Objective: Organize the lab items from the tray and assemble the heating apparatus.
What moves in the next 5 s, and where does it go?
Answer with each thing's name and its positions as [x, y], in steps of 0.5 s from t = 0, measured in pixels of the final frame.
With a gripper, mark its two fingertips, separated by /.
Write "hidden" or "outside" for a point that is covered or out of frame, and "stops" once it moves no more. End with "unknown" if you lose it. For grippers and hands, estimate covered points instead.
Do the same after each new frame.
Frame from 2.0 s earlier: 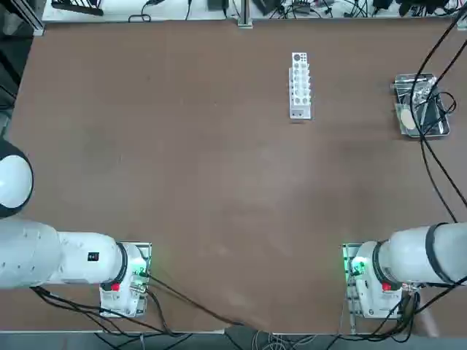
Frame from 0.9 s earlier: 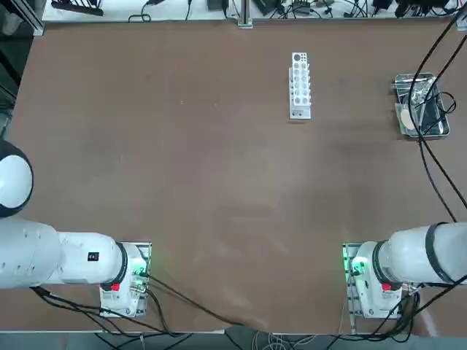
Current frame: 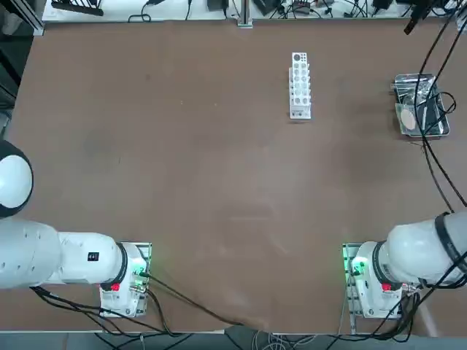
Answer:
right black gripper: [406, 33]/[417, 22] [407, 43]/[417, 34] [406, 50]/[414, 49] [405, 55]/[409, 66] [402, 61]/[404, 80] [397, 67]/[399, 87] [393, 74]/[396, 92] [391, 79]/[394, 96] [389, 82]/[393, 97] stops

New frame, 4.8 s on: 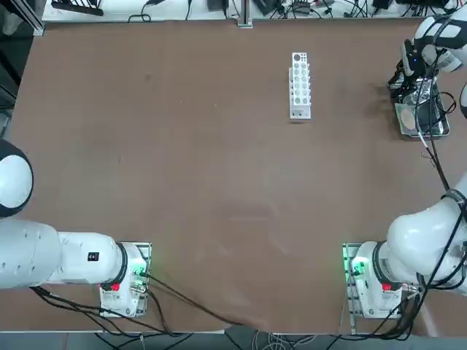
clear glass test tube: [409, 83] [409, 83] [409, 83] [409, 83] [409, 83] [410, 79] [413, 72] [419, 53] [415, 35] [390, 24] [359, 24]
clear glass flask: [417, 96] [417, 96] [417, 97] [421, 101] [424, 106] stops
right black gripper: [389, 84]/[392, 96] [389, 85]/[391, 94] [389, 85]/[391, 93] [389, 85]/[391, 91] [389, 85]/[391, 90] [390, 79]/[392, 85] [393, 69]/[395, 76] [400, 47]/[402, 56] [394, 24]/[395, 33] [374, 7]/[375, 12] [350, 5]/[351, 10]

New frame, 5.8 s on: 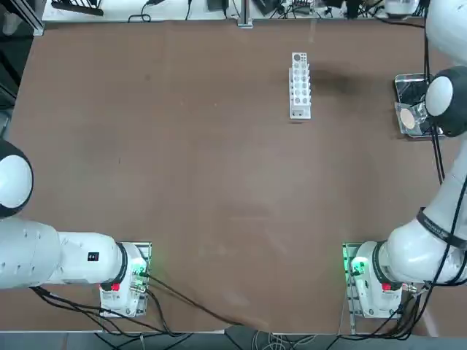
clear glass test tube: [313, 24] [306, 28] [298, 33] [299, 35] [300, 37] [301, 39] [301, 41] [301, 43] [301, 44] [300, 49] [300, 51]
right black gripper: [314, 2]/[315, 7] [306, 3]/[306, 9] [298, 8]/[299, 13] [300, 11]/[300, 16] [301, 14]/[301, 19] [302, 17]/[302, 22] [302, 19]/[302, 24] [301, 21]/[302, 27] [301, 23]/[301, 29] [299, 29]/[300, 36] [300, 32]/[300, 38]

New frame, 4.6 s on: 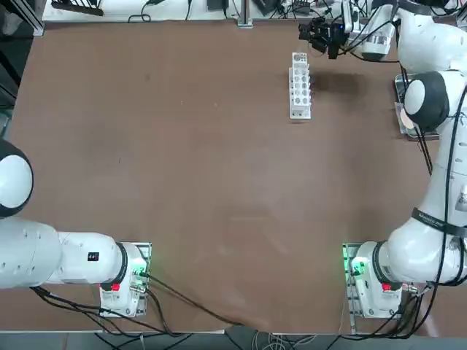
right black gripper: [299, 31]/[300, 37] [300, 32]/[300, 39] [300, 28]/[300, 40] [303, 24]/[303, 41] [316, 19]/[317, 36] [332, 14]/[334, 30] [350, 12]/[352, 27] [375, 16]/[376, 28] [402, 28]/[402, 35] [419, 40]/[422, 45] [427, 47]/[440, 53]

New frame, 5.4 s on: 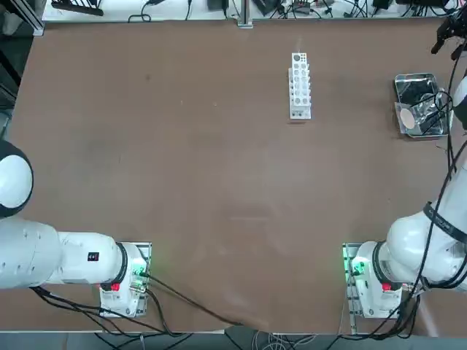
right black gripper: [433, 52]/[453, 58] [433, 58]/[453, 66] [434, 66]/[454, 74] [435, 74]/[454, 82] [432, 80]/[450, 87] [431, 85]/[448, 92] [432, 89]/[447, 96] [432, 91]/[447, 97] stops

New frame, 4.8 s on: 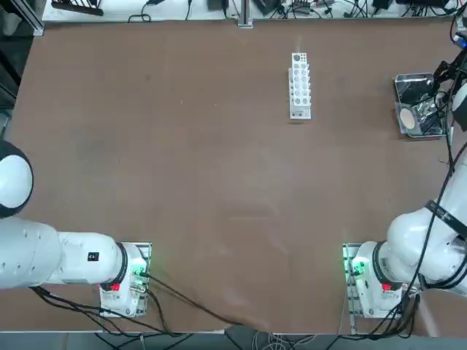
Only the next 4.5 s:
clear glass flask: [428, 107] [428, 107] [428, 107] [428, 107] [428, 107] [428, 107] [428, 105] [429, 101] [431, 94] [433, 81]
right black gripper: [431, 94]/[445, 100] [431, 94]/[444, 100] [431, 96]/[442, 101] [431, 97]/[440, 102] [431, 97]/[440, 102] [432, 96]/[440, 101] [433, 95]/[441, 99] [433, 92]/[441, 96] [435, 87]/[443, 92] [436, 73]/[445, 78]

